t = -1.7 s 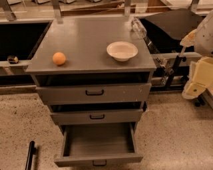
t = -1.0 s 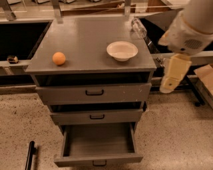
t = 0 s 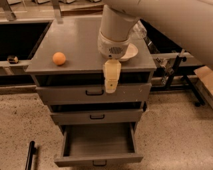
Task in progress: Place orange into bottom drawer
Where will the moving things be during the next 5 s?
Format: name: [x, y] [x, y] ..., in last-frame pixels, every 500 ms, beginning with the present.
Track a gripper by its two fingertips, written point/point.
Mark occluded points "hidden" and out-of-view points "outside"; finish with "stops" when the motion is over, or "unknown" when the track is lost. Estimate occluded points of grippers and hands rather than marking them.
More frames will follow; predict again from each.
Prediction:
orange: [59, 58] [59, 58] [59, 58] [59, 58] [59, 58] [59, 58] [59, 58] [59, 59] [58, 59] [59, 67] [67, 88]
robot gripper: [110, 92]/[108, 86] [94, 83]/[93, 77] [78, 74]/[77, 68] [68, 71]/[67, 66] [62, 71]/[62, 65] [58, 72]/[58, 65] [55, 70]/[55, 63] [53, 68]/[54, 59] [54, 67]/[55, 57] [57, 75]/[57, 64] [65, 96]/[64, 84]

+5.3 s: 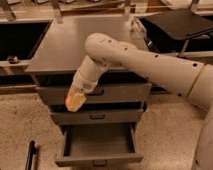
orange: [72, 102] [74, 106] [77, 115] [86, 122] [91, 120] [93, 120] [95, 124] [96, 135] [97, 137] [98, 138] [100, 139]
robot gripper: [71, 110]/[69, 98] [72, 114]/[70, 101] [75, 124]/[73, 108] [84, 129]/[83, 115] [88, 127]/[88, 114] [90, 126]/[91, 114] [92, 129]/[94, 118] [93, 140]/[95, 129] [94, 142]/[96, 132] [95, 143]/[97, 133] [97, 144]/[99, 134]

